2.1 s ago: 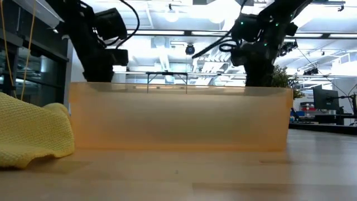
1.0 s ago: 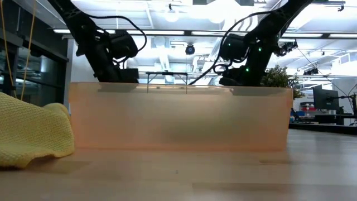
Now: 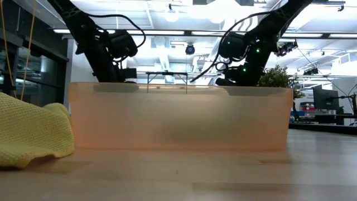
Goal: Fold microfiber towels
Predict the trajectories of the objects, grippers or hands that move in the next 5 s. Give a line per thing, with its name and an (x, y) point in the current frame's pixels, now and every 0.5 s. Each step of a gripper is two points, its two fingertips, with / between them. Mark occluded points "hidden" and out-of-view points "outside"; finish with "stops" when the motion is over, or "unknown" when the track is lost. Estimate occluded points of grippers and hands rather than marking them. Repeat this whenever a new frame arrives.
robot's left gripper: (124, 112)/(126, 113) (124, 95)/(127, 93) (134, 96)/(137, 92) (128, 125)/(131, 123) (122, 129)/(124, 128) stops
robot's right gripper: (231, 113)/(236, 113) (240, 103)/(248, 105) (242, 107)/(252, 114) (237, 103)/(246, 112) (243, 110)/(255, 119) (231, 115)/(243, 125) (231, 121)/(243, 130) (234, 121)/(246, 130) (222, 126)/(234, 132) (226, 124)/(238, 130) (227, 128)/(233, 131)

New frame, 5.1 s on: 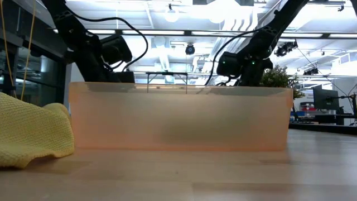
translucent orange plastic bin: (181, 117) (181, 117) (181, 117) (181, 117) (181, 117) (181, 117) (181, 117) (181, 117) (169, 115) (140, 111) (110, 108)
yellow microfiber towel: (32, 132) (32, 132) (32, 132) (32, 132) (32, 132) (32, 132) (32, 132) (32, 132) (30, 135) (23, 141) (16, 147)
green microfiber towel: (208, 128) (208, 128) (208, 128) (208, 128) (208, 128) (208, 128) (208, 128) (208, 128) (201, 126) (185, 121) (168, 115)
robot's left gripper: (123, 127)/(124, 126) (149, 102)/(150, 101) (144, 117)/(145, 118) (146, 131)/(148, 132) (148, 130)/(150, 131) (149, 129)/(150, 131) (149, 129)/(151, 131) (150, 111)/(151, 110) (171, 103)/(166, 109) (174, 99)/(169, 107) (160, 81)/(157, 87)
robot's right gripper: (232, 128)/(234, 129) (265, 120)/(265, 120) (258, 102)/(258, 102) (218, 102)/(218, 102) (193, 110)/(193, 110) (188, 110)/(189, 111) (178, 97)/(185, 108) (187, 81)/(194, 93) (207, 76)/(215, 85) (209, 77)/(216, 86) (210, 78)/(217, 87)

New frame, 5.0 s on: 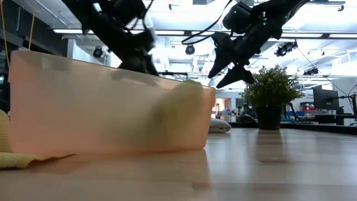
translucent orange plastic bin: (110, 108) (110, 108) (110, 108) (110, 108) (115, 108) (126, 109) (148, 112) (171, 115) (189, 118) stops
yellow microfiber towel: (16, 147) (16, 147) (16, 147) (16, 147) (19, 145) (26, 143) (32, 144) (38, 145) (42, 146) stops
green microfiber towel: (168, 115) (168, 115) (168, 115) (168, 115) (172, 117) (179, 119) (188, 122) (196, 124) (203, 126) stops
robot's left gripper: (160, 81)/(157, 87) (96, 100)/(95, 98) (71, 100)/(71, 100) (61, 114)/(61, 114) (43, 111)/(43, 111) (51, 105)/(51, 105) (84, 106)/(84, 106) (88, 97)/(88, 97) (110, 86)/(110, 86) (139, 54)/(139, 54) (139, 53)/(139, 53)
robot's right gripper: (210, 78)/(217, 87) (210, 78)/(218, 87) (265, 57)/(263, 73) (253, 85)/(253, 87) (202, 109)/(202, 110) (221, 105)/(221, 105) (237, 100)/(237, 100) (257, 92)/(257, 92) (244, 89)/(244, 89) (216, 97)/(216, 97) (229, 120)/(229, 120)

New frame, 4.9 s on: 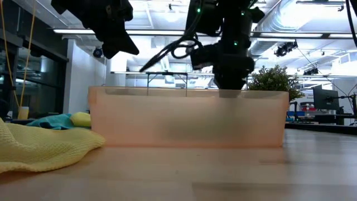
translucent orange plastic bin: (189, 118) (189, 118) (189, 118) (187, 118) (180, 118) (181, 118) (184, 118) (196, 118) stops
green microfiber towel: (203, 126) (203, 126) (209, 129) (210, 130) (214, 132) (215, 132) (217, 132) (225, 133) stops
robot's left gripper: (139, 53)/(139, 53) (139, 54)/(139, 54) (139, 54)/(139, 54) (139, 54)/(139, 54) (141, 52)/(141, 52) (164, 74)/(164, 74) (170, 109)/(164, 114) (174, 118)/(167, 125) (174, 120)/(167, 126) (170, 119)/(164, 124) (169, 121)/(163, 125)
robot's right gripper: (225, 115)/(225, 115) (235, 125)/(235, 125) (209, 91)/(209, 91) (208, 105)/(208, 105) (228, 103)/(228, 103) (242, 83)/(242, 83) (246, 89)/(246, 89) (239, 85)/(239, 85) (237, 84)/(237, 84) stops

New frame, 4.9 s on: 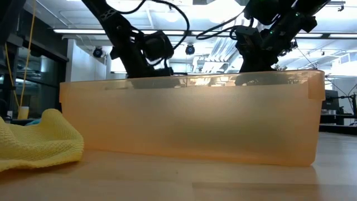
robot's left gripper: (167, 120)/(161, 124) (173, 120)/(167, 124) (170, 124)/(166, 127) (169, 122)/(169, 122) (169, 109)/(169, 109) (168, 104)/(168, 104) (164, 110)/(164, 110) (154, 119)/(154, 119) (151, 121)/(151, 122) (140, 121)/(135, 125) (167, 100)/(167, 100)

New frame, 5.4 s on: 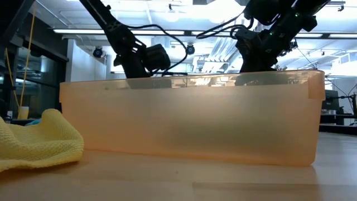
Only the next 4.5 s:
gray microfiber towel: hidden hidden hidden hidden hidden (199, 85) (170, 45) (149, 67) (150, 73) (178, 87)
robot's left gripper: (158, 126)/(158, 126) (149, 132)/(149, 132) (151, 133)/(151, 133) (151, 133)/(151, 133) (155, 124)/(155, 124) (153, 43)/(153, 43) (143, 31)/(143, 31) stops
robot's right gripper: (236, 86)/(236, 86) (222, 94)/(225, 97) (193, 116)/(208, 132) (184, 120)/(198, 136) (193, 106)/(193, 107) (206, 65)/(206, 65) (185, 4)/(185, 5) (163, 33)/(163, 33) (174, 40)/(174, 40) (226, 69)/(226, 69)

